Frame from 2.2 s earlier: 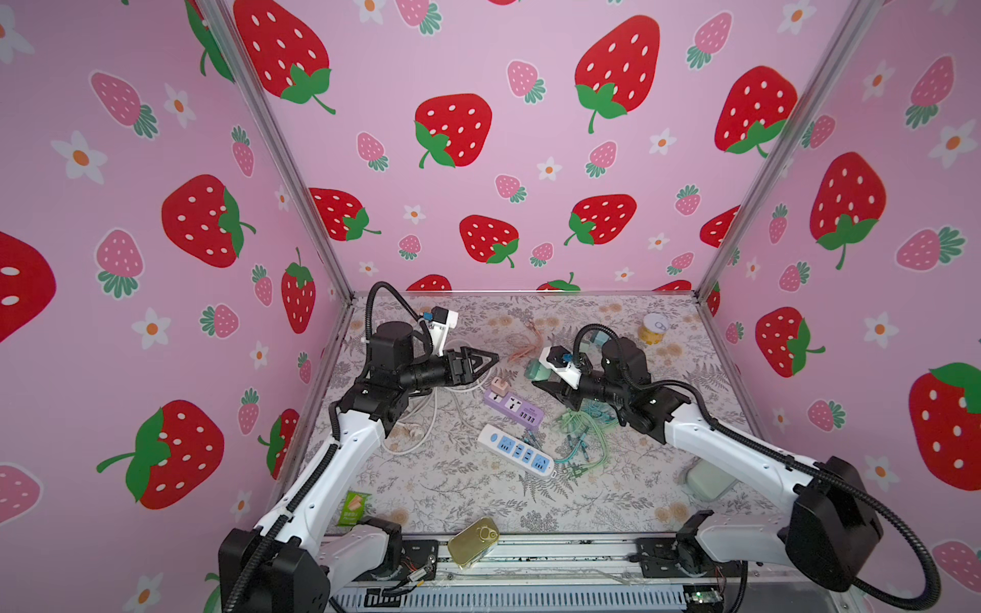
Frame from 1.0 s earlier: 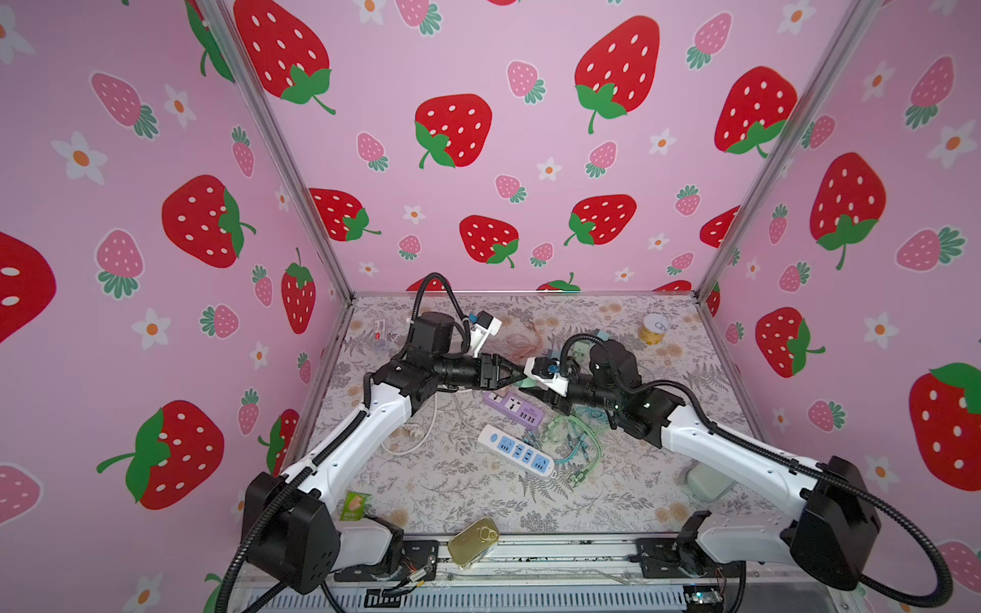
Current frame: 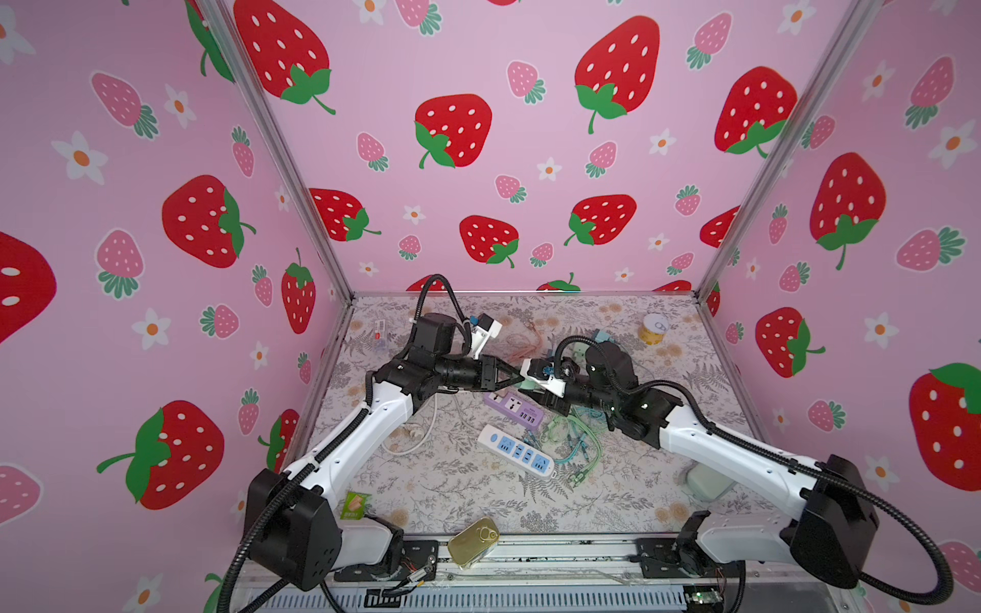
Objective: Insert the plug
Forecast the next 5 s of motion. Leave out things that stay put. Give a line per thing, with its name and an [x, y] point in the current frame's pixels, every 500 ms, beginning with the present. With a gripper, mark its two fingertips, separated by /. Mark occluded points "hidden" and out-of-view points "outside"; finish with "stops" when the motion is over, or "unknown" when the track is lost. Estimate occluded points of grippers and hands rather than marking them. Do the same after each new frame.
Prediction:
green charger plug: [529, 377] [531, 372] [535, 358] [541, 344] [549, 345] [550, 349] [549, 349] [549, 349] [546, 349] [545, 340] [547, 308]
tangled green and teal cables: [575, 440] [576, 440] [577, 438] [579, 434] [581, 432] [582, 430] [584, 426] [586, 423] [586, 421] [589, 418] [589, 409]
left gripper: [527, 372]/[526, 380] [528, 366]/[527, 374] [531, 352]/[529, 361] [535, 340]/[534, 350] [542, 340]/[542, 352] [544, 345]/[542, 356] [543, 346]/[542, 356] [542, 346]/[541, 357] [540, 346]/[539, 357] [528, 350]/[537, 365] [512, 381]/[524, 397]
right gripper: [518, 388]/[533, 374] [533, 387]/[548, 376] [544, 388]/[556, 375] [550, 388]/[558, 369] [550, 375]/[556, 357] [549, 368]/[558, 353] [549, 363]/[557, 350] [549, 359]/[556, 348] [547, 356]/[553, 347] [546, 346]/[554, 335] [547, 314]/[557, 305]

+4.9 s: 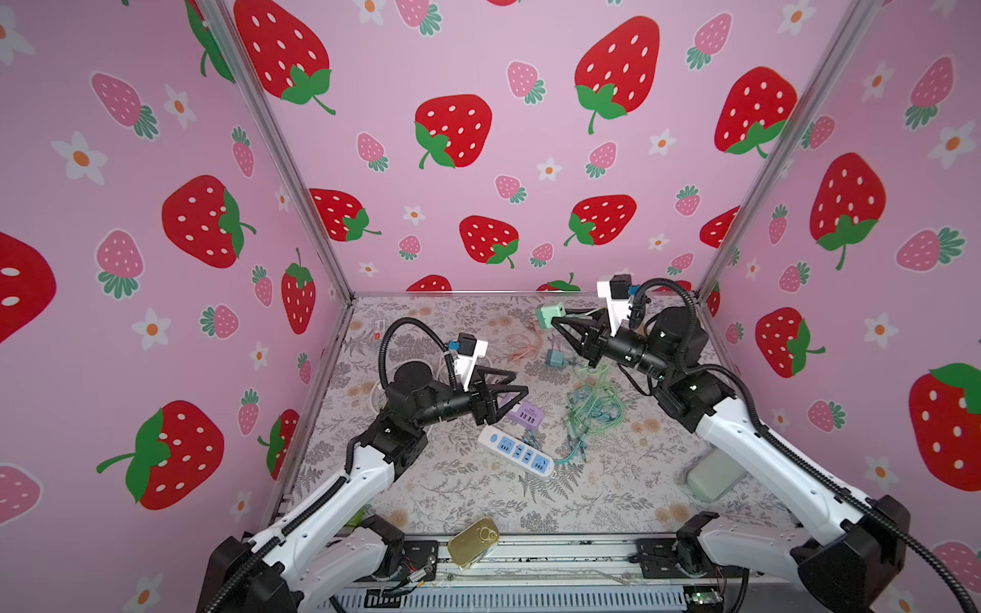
green charger plug: [550, 316] [538, 287] [521, 287] [511, 276] [514, 312] [518, 342] [520, 363] [524, 380] stops
left gripper: [515, 374]/[529, 391] [503, 400]/[512, 414] [489, 417]/[497, 420] [481, 412]/[487, 414] [473, 411]/[477, 415] [477, 398]/[481, 403] [484, 394]/[487, 400] stops
right gripper: [550, 322]/[561, 313] [538, 291]/[547, 284] [521, 291]/[530, 284] [511, 282]/[520, 273] [514, 318]/[523, 309] [518, 346]/[527, 337] [521, 368]/[529, 359] [526, 385]/[533, 375] [523, 387]/[531, 377] stops

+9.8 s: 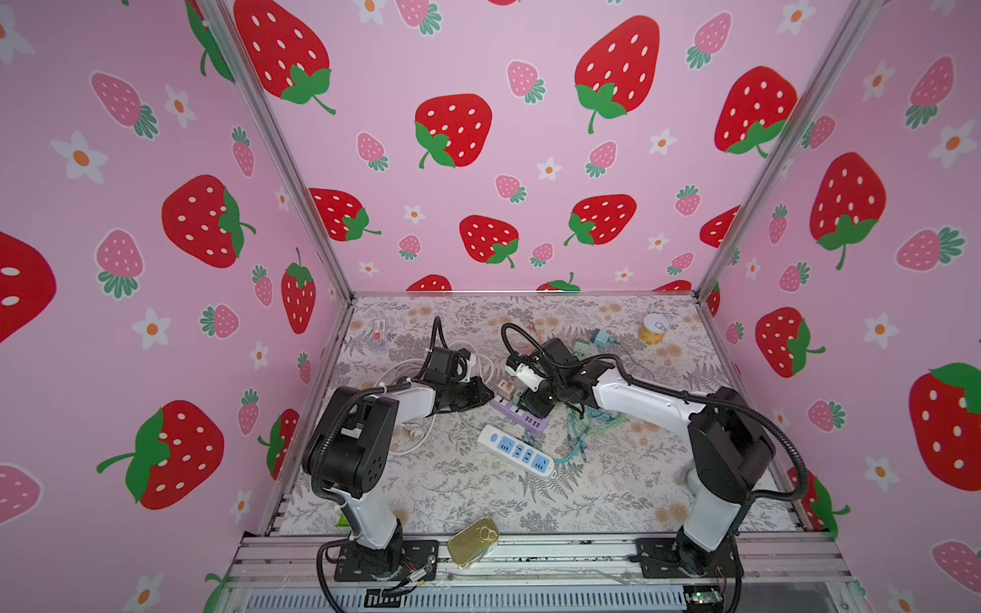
left gripper: [494, 392]/[494, 397] [491, 392]/[492, 397] [489, 391]/[489, 396] [488, 387]/[488, 391] [485, 385]/[485, 389] [481, 383]/[481, 389] [477, 386]/[477, 392] stops
right gripper: [518, 408]/[532, 397] [521, 421]/[533, 408] [518, 439]/[535, 430] [522, 410]/[537, 396] [550, 370]/[560, 361] [562, 356]/[571, 349] [556, 358]/[565, 349] [552, 360]/[562, 351] stops

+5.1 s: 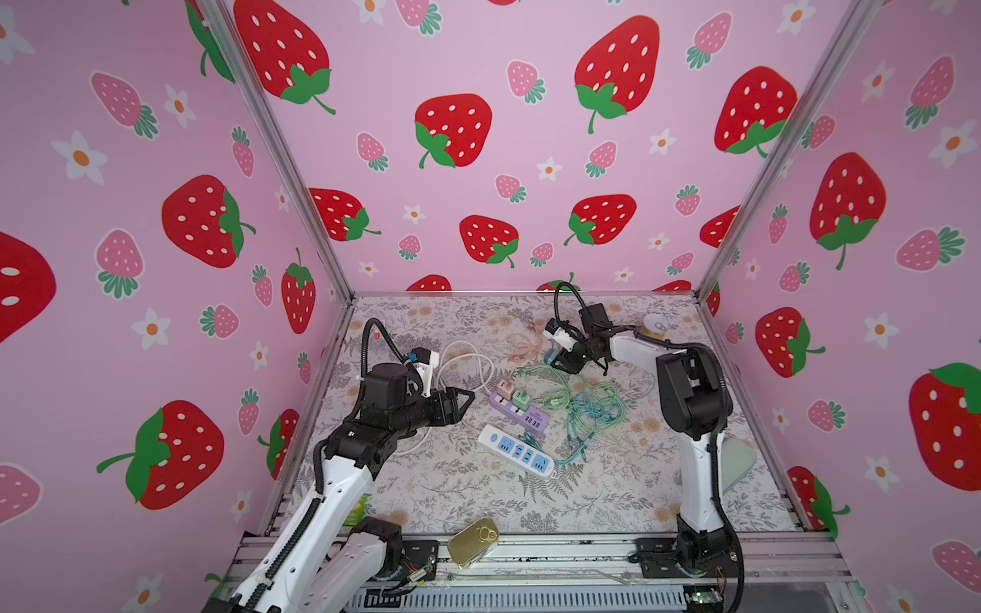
teal charger plug: [553, 357] [563, 336] [560, 335] [547, 349] [535, 362] [526, 374] [522, 378] [519, 380] [519, 374] [523, 365] [531, 353]
left gripper: [474, 392]/[474, 398] [477, 392]/[477, 398] [486, 388]/[486, 394] [497, 382]/[497, 388] [508, 376]/[508, 382] [516, 373]/[515, 381] [517, 372]/[516, 382] [517, 372]/[515, 382] [517, 366]/[515, 374] [519, 357]/[518, 365] [526, 345]/[525, 353]
right gripper: [549, 363]/[558, 354] [558, 342]/[567, 333] [556, 342]/[565, 332] [544, 357]/[553, 346] [531, 372]/[541, 359] [522, 385]/[532, 371] [517, 390]/[529, 375] [513, 392]/[526, 377] [520, 392]/[535, 380] stops

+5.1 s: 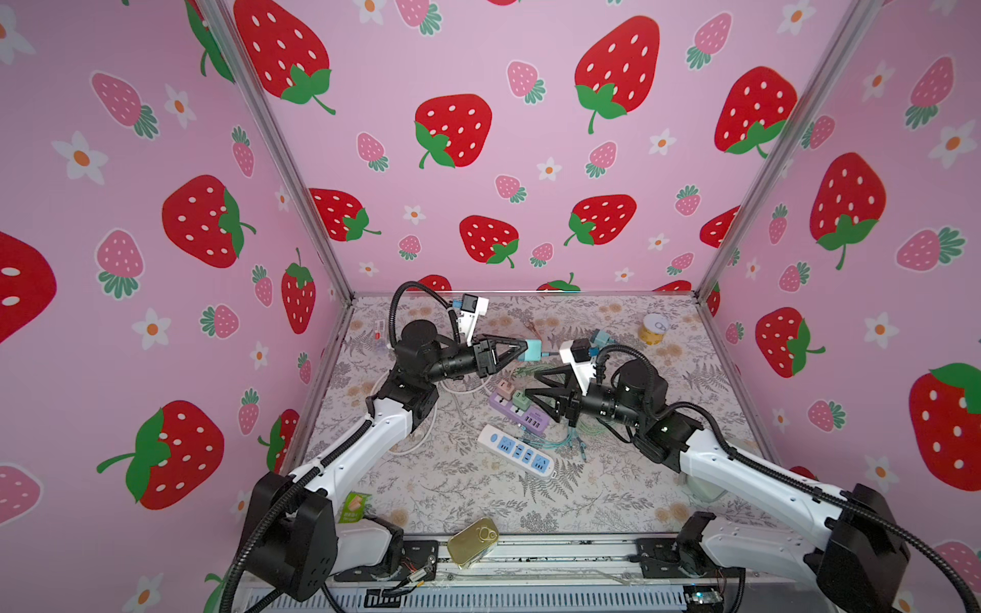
teal charger plug: [532, 351] [529, 354] [529, 357] [530, 360] [529, 363] [530, 363] [533, 365] [532, 366] [539, 362] [545, 366] [540, 391]
left gripper: [527, 343]/[526, 351] [525, 348]/[523, 355] [524, 351]/[522, 358] [525, 354]/[524, 362] [524, 357]/[523, 366] [526, 357]/[523, 366] [526, 359]/[527, 369] [517, 362]/[523, 371] [501, 370]/[509, 377] [489, 389]/[494, 393] [483, 408]/[487, 412]
right gripper: [526, 392]/[535, 374] [528, 378]/[539, 361] [527, 375]/[539, 361] [527, 374]/[540, 361] [529, 372]/[540, 360] [530, 371]/[540, 360] [533, 369]/[542, 360] [532, 370]/[542, 360] [536, 365]/[548, 356] [542, 370]/[554, 362] [537, 396]/[549, 386]

